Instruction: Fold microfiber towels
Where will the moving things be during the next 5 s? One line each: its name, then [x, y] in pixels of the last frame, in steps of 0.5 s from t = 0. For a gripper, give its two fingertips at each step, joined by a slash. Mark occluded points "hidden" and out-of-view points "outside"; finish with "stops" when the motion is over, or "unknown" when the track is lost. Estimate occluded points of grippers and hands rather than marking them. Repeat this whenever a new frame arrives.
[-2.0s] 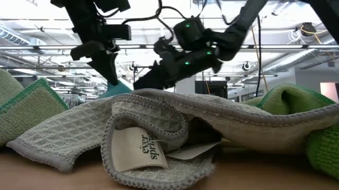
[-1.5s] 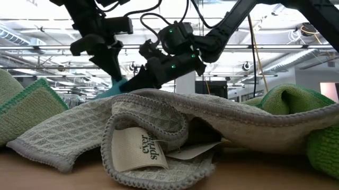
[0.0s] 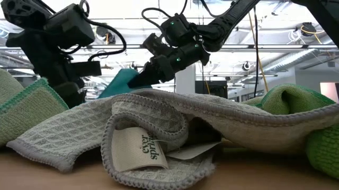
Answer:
teal towel: [123, 99] [133, 83] [131, 75] [130, 67] [129, 69] [132, 82] [138, 94] [140, 100] hidden hidden hidden
robot's left gripper: [89, 124]/[88, 127] [98, 71]/[98, 72] [96, 44]/[96, 44] [107, 30]/[107, 30] [104, 41]/[104, 41] [103, 68]/[103, 68] [105, 100]/[105, 100] [107, 105]/[106, 105] [105, 105]/[106, 104] [125, 87]/[126, 84] [109, 125]/[110, 126]
robot's right gripper: [130, 84]/[130, 84] [132, 50]/[132, 50] [134, 32]/[134, 32] [137, 18]/[137, 18] [138, 41]/[138, 41] [145, 61]/[145, 61] [156, 82]/[156, 82] [154, 93]/[154, 93] [157, 91]/[159, 93] [155, 82]/[156, 86] [159, 119]/[160, 119]

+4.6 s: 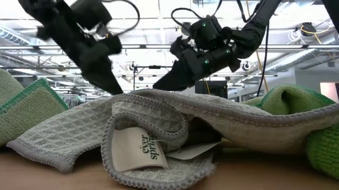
teal towel: hidden hidden hidden hidden hidden hidden [120, 67] [110, 67] [102, 80] [94, 86] [101, 84]
robot's left gripper: [122, 99]/[123, 97] [111, 124]/[112, 125] [130, 77]/[130, 77] [126, 100]/[124, 106] [124, 128]/[125, 134] [128, 102]/[128, 103] [122, 56]/[122, 56] [109, 49]/[109, 50] [104, 69]/[104, 69] [99, 75]/[99, 75] [105, 71]/[105, 71]
robot's right gripper: [155, 88]/[155, 91] [159, 118]/[160, 119] [169, 88]/[170, 89] [193, 88]/[192, 88] [191, 84]/[191, 85] [187, 78]/[188, 78] [186, 77]/[187, 76] [188, 80]/[189, 79] [188, 80]/[189, 80] [189, 82]/[190, 82] [185, 74]/[188, 75]

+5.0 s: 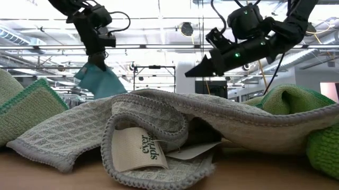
teal towel: [101, 84] [95, 87] [89, 89] [85, 93] [82, 97] hidden hidden hidden hidden hidden hidden
robot's left gripper: [105, 71]/[105, 71] [99, 83]/[99, 84] [103, 76]/[103, 76] [96, 91]/[96, 91] [97, 88]/[97, 88] [90, 99]/[91, 100] [93, 94]/[95, 96] [91, 114]/[91, 114] [92, 106]/[92, 106] [84, 113]/[84, 113] [89, 109]/[89, 109]
robot's right gripper: [185, 74]/[188, 75] [181, 67]/[183, 68] [182, 71]/[185, 72] [182, 72]/[184, 72] [183, 72]/[185, 73] [183, 73]/[185, 73] [183, 73]/[185, 73] [183, 75]/[186, 75] stops

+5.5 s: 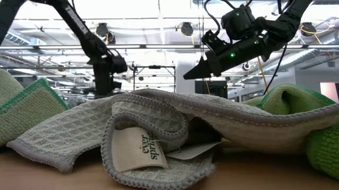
light green towel: [24, 110] [24, 110] [24, 110] [24, 110] [24, 110] [24, 110] [24, 110] [27, 104] [36, 89] [45, 74] [55, 69]
robot's left gripper: [107, 114]/[107, 114] [102, 107]/[103, 108] [83, 110]/[83, 110] [86, 109]/[87, 109] [95, 73]/[95, 73] [95, 46]/[95, 43] [68, 49]/[48, 30] [58, 106]/[31, 99] [61, 66]/[60, 66] [106, 14]/[105, 13] [105, 7]/[105, 7]
robot's right gripper: [185, 78]/[187, 78] [185, 78]/[187, 78] [186, 80]/[188, 80] [186, 80]/[188, 80] [185, 79]/[187, 80] [194, 82]/[193, 85] [213, 73]/[210, 78] [228, 65]/[221, 72] [215, 49]/[211, 57] outside/[171, 9] [106, 12]/[106, 25]

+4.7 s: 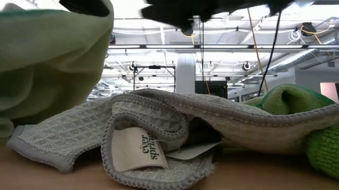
light green towel: [49, 68] [60, 71] [71, 74] [82, 77] [93, 78] [104, 79] [109, 80] [109, 81] [109, 81] [109, 80] [111, 79]
grey waffle towel: [169, 131] [169, 131] [169, 131] [169, 131] [172, 131] [175, 131] [176, 131] [176, 131] [178, 131] [180, 130] [186, 129]
robot's left gripper: [107, 15]/[106, 15] [106, 4]/[105, 2] outside [76, 37]/[57, 26] [55, 93]/[34, 94] [78, 31]/[33, 8] [110, 76]/[104, 78] [116, 91]/[109, 93] [105, 109]/[101, 110] [92, 46]/[91, 46] [74, 33]/[74, 33]
robot's right gripper: outside/[140, 15] [105, 23]/[103, 33] [109, 32]/[109, 32] [164, 25]/[164, 25] [204, 5]/[204, 6] [218, 17]/[218, 18] [219, 19]/[218, 19] [219, 18]/[218, 19] [218, 17]/[218, 17] [210, 16]/[210, 16] [218, 28]/[217, 29]

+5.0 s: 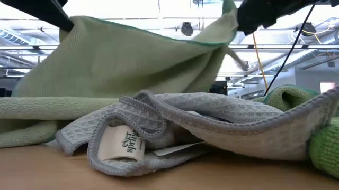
light green towel: [111, 79] [112, 92] [115, 94] [115, 95] [119, 86] [130, 63] [140, 40] [143, 25] [141, 29] [149, 59] [149, 75]
robot's left gripper: [74, 33]/[74, 33] [73, 42]/[72, 41] [82, 39]/[81, 39] [87, 42]/[87, 42] [91, 36]/[90, 35] outside outside outside outside [102, 5]/[102, 5] [93, 4]/[93, 3]
robot's right gripper: [218, 28]/[217, 29] [275, 62]/[258, 63] [336, 54]/[285, 55] [306, 74]/[274, 69] [275, 57]/[273, 56] outside outside outside outside [198, 14]/[198, 14] [194, 17]/[194, 17]

